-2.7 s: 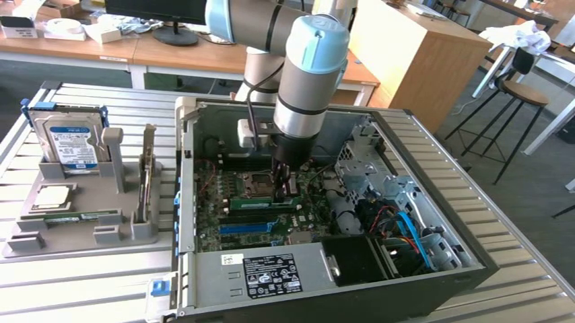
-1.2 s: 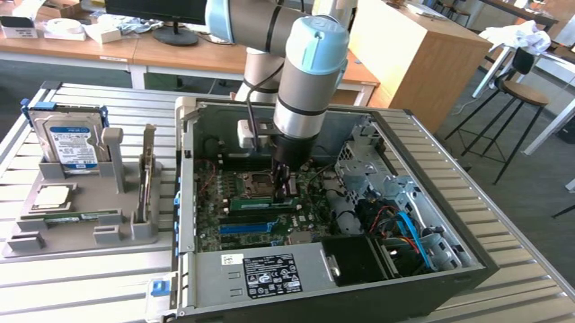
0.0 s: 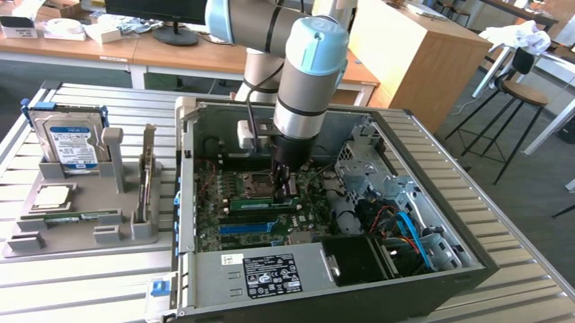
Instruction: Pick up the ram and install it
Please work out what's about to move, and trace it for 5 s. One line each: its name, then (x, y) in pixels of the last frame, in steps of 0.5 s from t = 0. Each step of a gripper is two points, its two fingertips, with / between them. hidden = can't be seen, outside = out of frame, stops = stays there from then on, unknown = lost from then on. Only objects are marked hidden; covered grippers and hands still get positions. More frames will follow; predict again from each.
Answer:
gripper: (279, 203)/(279, 200) (279, 203)/(279, 200) (278, 203)/(278, 200) (278, 204)/(278, 201) (278, 205)/(278, 202) (278, 206)/(277, 201) (279, 208)/(277, 198) (279, 208)/(277, 198) (279, 206)/(278, 196) (281, 202)/(280, 192) (283, 197)/(281, 188)

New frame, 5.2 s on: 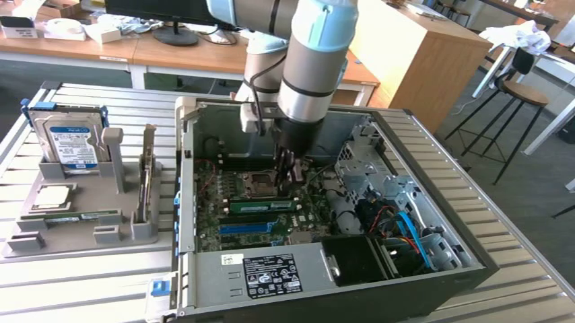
gripper: (283, 196)/(281, 186) (284, 191)/(282, 181) (285, 187)/(284, 177) (287, 182)/(285, 173) (289, 178)/(287, 169) (289, 175)/(287, 167) (290, 172)/(289, 163) (291, 170)/(290, 161) stops

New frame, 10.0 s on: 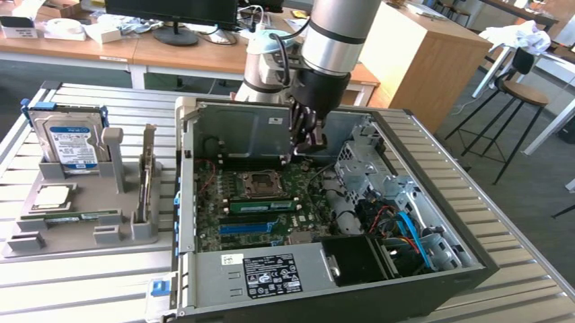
gripper: (297, 162)/(297, 161) (300, 162)/(300, 161) (304, 162)/(304, 161) (308, 162)/(308, 161) (309, 162)/(309, 161) (309, 163)/(309, 161) (309, 164)/(309, 162) (308, 166)/(308, 164) (308, 168)/(308, 166) stops

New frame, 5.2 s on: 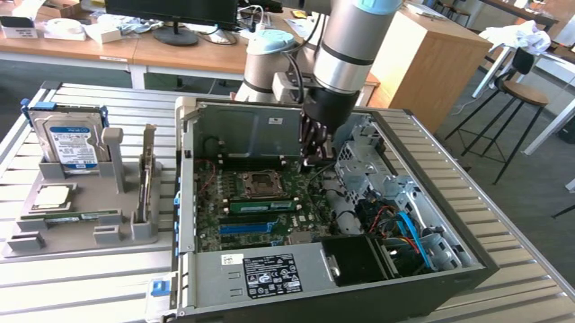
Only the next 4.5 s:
gripper: (306, 171)/(306, 170) (305, 173)/(305, 172) (304, 175)/(304, 173) (304, 177)/(304, 175) (303, 178)/(303, 176) (303, 180)/(303, 178) (302, 181)/(302, 179) (302, 183)/(302, 181) stops

